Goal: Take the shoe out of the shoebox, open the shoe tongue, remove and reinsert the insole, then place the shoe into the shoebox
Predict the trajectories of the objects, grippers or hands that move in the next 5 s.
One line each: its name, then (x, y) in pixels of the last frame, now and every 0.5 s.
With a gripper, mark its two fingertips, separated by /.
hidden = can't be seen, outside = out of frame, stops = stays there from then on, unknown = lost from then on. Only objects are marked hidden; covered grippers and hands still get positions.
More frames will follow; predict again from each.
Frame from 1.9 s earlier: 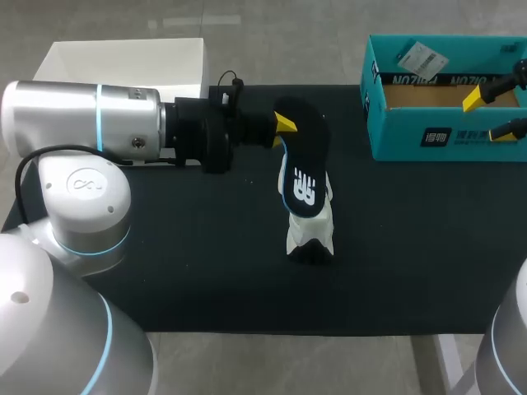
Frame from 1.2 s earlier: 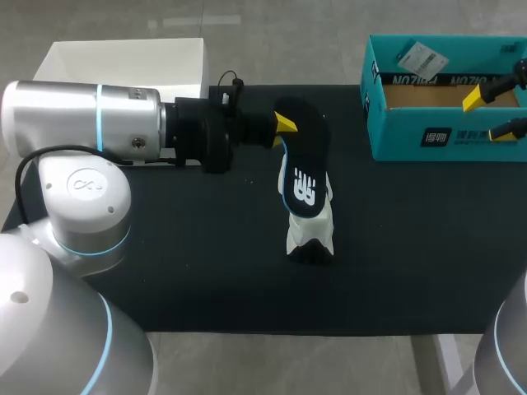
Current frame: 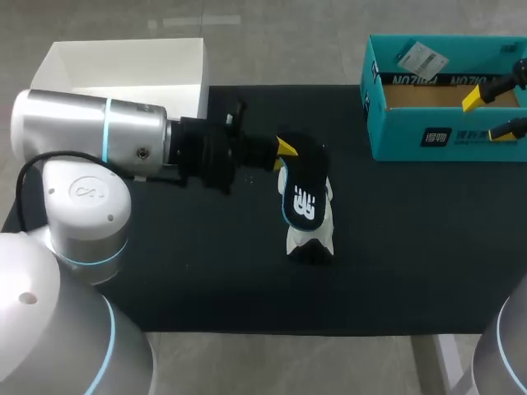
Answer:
black insole with white logo: (304, 179) (301, 218) (302, 221) (306, 218) (309, 215) (313, 214) (315, 212) (314, 208) (312, 209) (311, 210) (312, 205)
robot's left gripper: (295, 153)/(295, 155) (292, 198)/(292, 200) (295, 202)/(294, 203) (304, 207)/(303, 208) (307, 203)/(307, 205) (309, 205)/(309, 206) (307, 203)/(307, 204) (307, 201)/(306, 202) (312, 196)/(310, 205) (309, 199)/(305, 214) (306, 206)/(306, 207)

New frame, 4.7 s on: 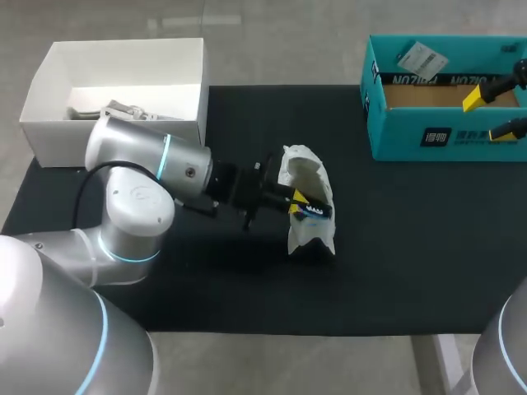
black insole with white logo: (312, 208) (311, 202) (312, 200) (313, 200) (311, 195) stops
robot's left gripper: (307, 204)/(306, 207) (305, 205)/(305, 205) (311, 198)/(309, 206) (310, 203)/(308, 211) (304, 204)/(304, 205) (313, 194)/(309, 208) (306, 206)/(305, 208) (305, 202)/(305, 202) (310, 195)/(306, 209) (304, 207)/(304, 208) (309, 210)/(309, 210)

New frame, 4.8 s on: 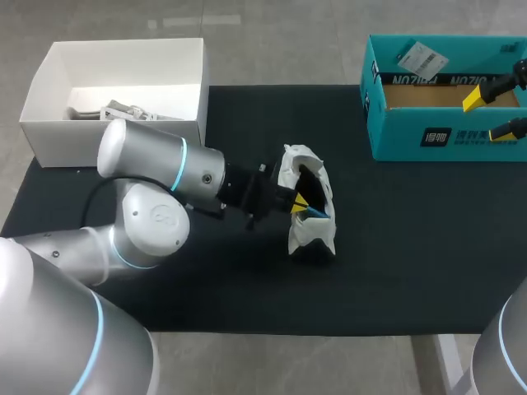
robot's left gripper: (306, 206)/(306, 206) (309, 204)/(307, 210) (308, 207)/(306, 212) (309, 212)/(309, 212) (313, 196)/(305, 214) (309, 185)/(299, 200) (288, 190)/(288, 190) (298, 182)/(298, 182) (305, 189)/(305, 189) (310, 210)/(310, 210) (314, 226)/(314, 226)

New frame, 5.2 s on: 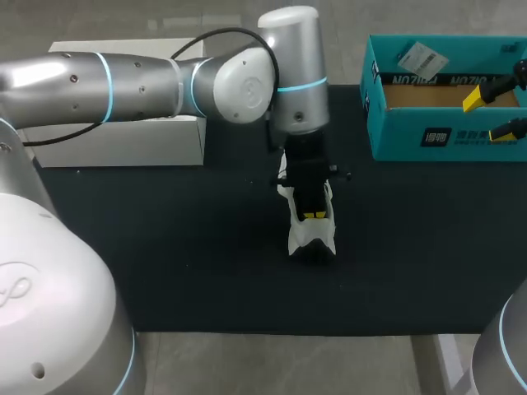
robot's left gripper: (317, 228)/(317, 228) (307, 214)/(307, 214) (310, 229)/(310, 229) (317, 220)/(317, 220) (313, 237)/(313, 237) (310, 217)/(310, 217) (315, 218)/(315, 218) (316, 202)/(316, 202) (306, 188)/(306, 188) (313, 188)/(310, 188) (328, 187)/(296, 189)

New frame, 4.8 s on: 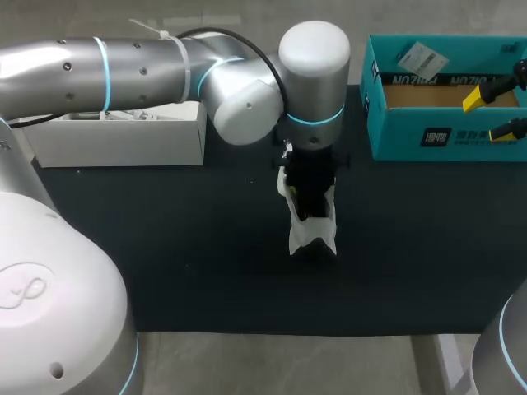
robot's left gripper: (320, 189)/(300, 190) (330, 187)/(290, 188) (331, 184)/(290, 186) (328, 168)/(287, 171) (313, 140)/(290, 142) (297, 153)/(297, 153) (297, 169)/(297, 169) (286, 168)/(286, 168) (300, 172)/(300, 172) (308, 167)/(308, 167) (301, 161)/(301, 161)

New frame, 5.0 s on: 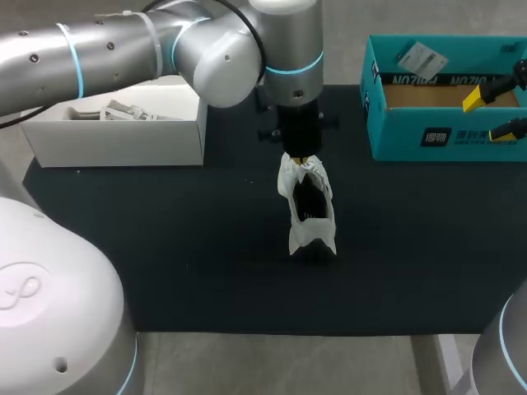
robot's left gripper: (301, 161)/(301, 161) (304, 176)/(304, 176) (300, 176)/(300, 176) (305, 171)/(305, 171) (311, 171)/(311, 171) (311, 174)/(311, 174) (302, 172)/(302, 172) (311, 180)/(311, 180) (313, 198)/(313, 200) (320, 208)/(321, 236) (317, 213)/(319, 247)

